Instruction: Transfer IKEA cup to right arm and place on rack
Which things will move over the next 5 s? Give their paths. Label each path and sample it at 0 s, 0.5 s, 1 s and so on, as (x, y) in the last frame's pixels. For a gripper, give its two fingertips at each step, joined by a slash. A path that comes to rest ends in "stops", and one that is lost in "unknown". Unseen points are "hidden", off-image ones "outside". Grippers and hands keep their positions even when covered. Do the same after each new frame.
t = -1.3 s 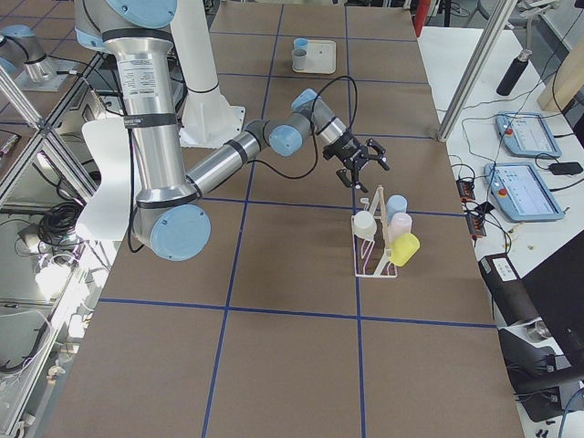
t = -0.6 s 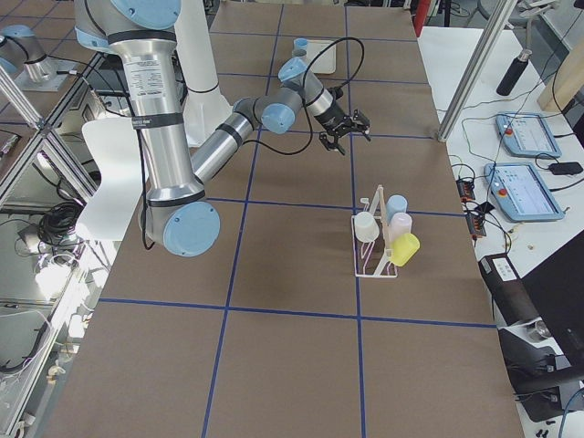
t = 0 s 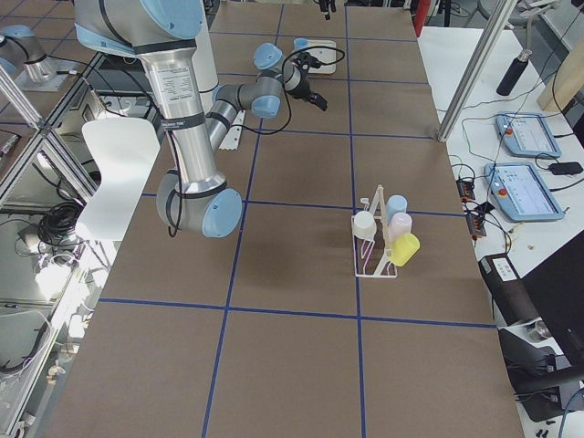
light blue cup: (300, 47) (300, 47) (300, 47) (300, 47) (303, 44) (306, 40) (311, 31) (316, 21) (316, 22) (307, 46) (301, 57)
robot's left gripper: (337, 14)/(330, 20) (322, 26)/(317, 32) (309, 34)/(303, 41) (306, 40)/(301, 45) (305, 44)/(304, 44) (314, 33)/(314, 33) (329, 17)/(329, 17) (331, 10)/(331, 10) (319, 16)/(319, 16) (308, 45)/(308, 44) (303, 55)/(303, 55)
robot's right gripper: (310, 102)/(327, 110) (301, 95)/(318, 104) (300, 97)/(316, 106) (300, 98)/(316, 107) (300, 98)/(316, 107) (299, 97)/(315, 106) (296, 92)/(313, 101) (289, 83)/(307, 91) (286, 79)/(305, 85) (285, 76)/(304, 82) (285, 75)/(304, 80)

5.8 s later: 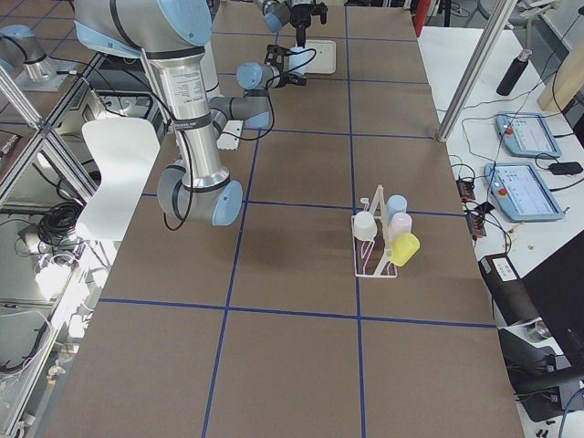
light blue cup: (298, 62) (297, 64) (296, 66) (296, 67) (297, 67) (308, 76) (320, 86) (331, 112) (342, 143) (353, 174) (358, 189)
robot's left gripper: (300, 57)/(300, 57) (297, 63)/(297, 63) (296, 63)/(296, 63) (296, 63)/(296, 63) (299, 61)/(298, 58) (317, 50)/(313, 44) (336, 37)/(330, 37) (343, 16)/(334, 21) (343, 9)/(334, 15) stops
robot's right gripper: (285, 75)/(304, 80) (285, 74)/(304, 79) (286, 74)/(304, 79) (289, 74)/(303, 78) (291, 75)/(305, 78) (303, 83)/(316, 86) (316, 99)/(329, 98) (335, 117)/(349, 111) (351, 145)/(367, 133) (354, 183)/(371, 169) (356, 199)/(373, 186)

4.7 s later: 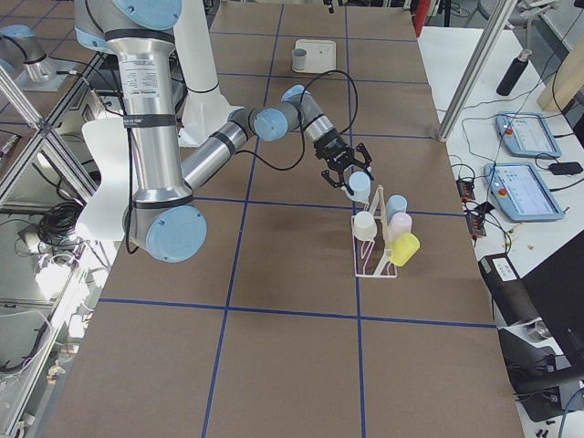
light blue cup: (358, 187) (359, 191) (360, 194) (361, 196) (361, 197) (362, 199) (363, 204) stops
robot's left gripper: (343, 9)/(334, 15) (343, 9)/(334, 15) (343, 10)/(334, 16) (343, 10)/(334, 16) (343, 10)/(334, 16) (343, 10)/(334, 16) (343, 10)/(334, 16) (343, 10)/(334, 16) (343, 10)/(334, 16) (341, 10)/(332, 16) (329, 21)/(322, 26)
robot's right gripper: (354, 194)/(372, 181) (357, 199)/(374, 186) (358, 203)/(375, 191) (357, 204)/(373, 193) (358, 204)/(375, 192) (358, 206)/(374, 195) (358, 207)/(376, 194) (357, 202)/(379, 186) (359, 167)/(381, 149) (341, 144)/(364, 135) (328, 116)/(345, 121)

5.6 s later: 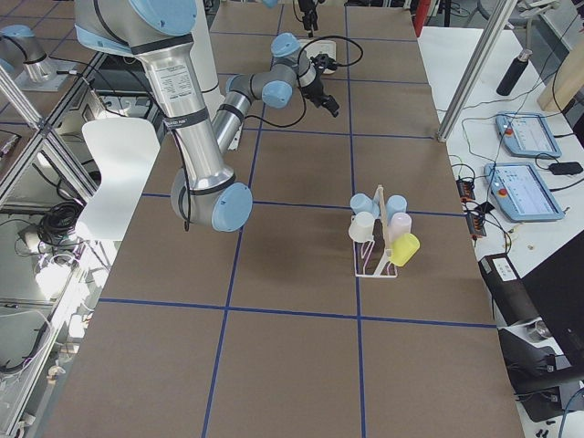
grey cup: hidden hidden hidden hidden (317, 39) (313, 39) (309, 39) (304, 39) (301, 44) (299, 52) (297, 56)
robot's left gripper: (316, 34)/(311, 40) (308, 43)/(303, 49) (303, 51)/(300, 55) (303, 52)/(303, 52) (316, 36)/(316, 37) (327, 31)/(327, 31) (320, 25)/(320, 25) (307, 33)/(307, 33) (301, 47)/(301, 46) (301, 51)/(301, 51) (298, 56)/(298, 56)
robot's right gripper: (319, 107)/(335, 115) (317, 109)/(333, 117) (316, 109)/(332, 117) (316, 107)/(332, 116) (316, 101)/(332, 109) (308, 91)/(326, 99) (300, 78)/(319, 86) (291, 72)/(309, 79) (286, 66)/(306, 72) stops

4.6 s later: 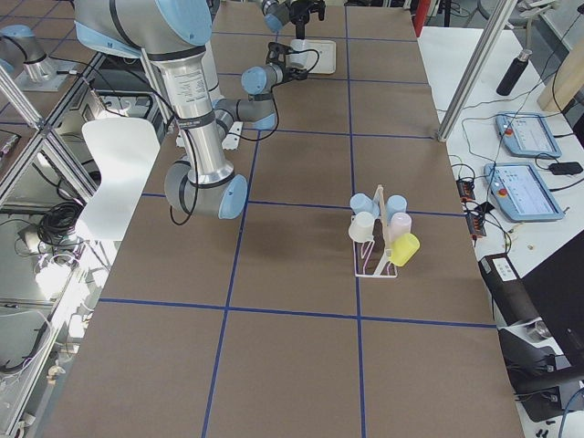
grey cup: (298, 53) (297, 56) (297, 59) (297, 59) (298, 59) (309, 66) (320, 73) (331, 79) (347, 103) (356, 139) (362, 178)
robot's left gripper: (301, 51)/(301, 51) (298, 56)/(298, 56) (298, 57)/(298, 57) (298, 57)/(298, 57) (298, 57)/(298, 56) (308, 53)/(305, 45) (327, 40)/(323, 35) (346, 20)/(339, 22) outside/(345, 5) outside outside
robot's right gripper: (286, 65)/(305, 71) (286, 64)/(305, 69) (286, 64)/(305, 69) (289, 64)/(304, 69) (291, 64)/(306, 68) (294, 67)/(309, 70) (306, 73)/(320, 76) (321, 87)/(336, 86) (338, 111)/(355, 102) (350, 155)/(368, 141) (350, 193)/(369, 179)

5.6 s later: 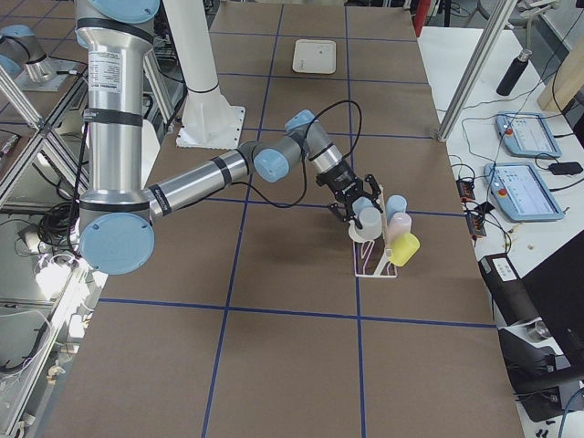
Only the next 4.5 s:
grey cup: (369, 223) (370, 229) (370, 235) (370, 235) (370, 236) (370, 236) (370, 236) (370, 236) (368, 240) (365, 244)
robot's right gripper: (362, 227)/(380, 212) (365, 238)/(383, 224) (364, 241)/(381, 227) (364, 241)/(380, 227) (364, 242)/(381, 228) (364, 242)/(380, 227) (364, 242)/(381, 227) stops

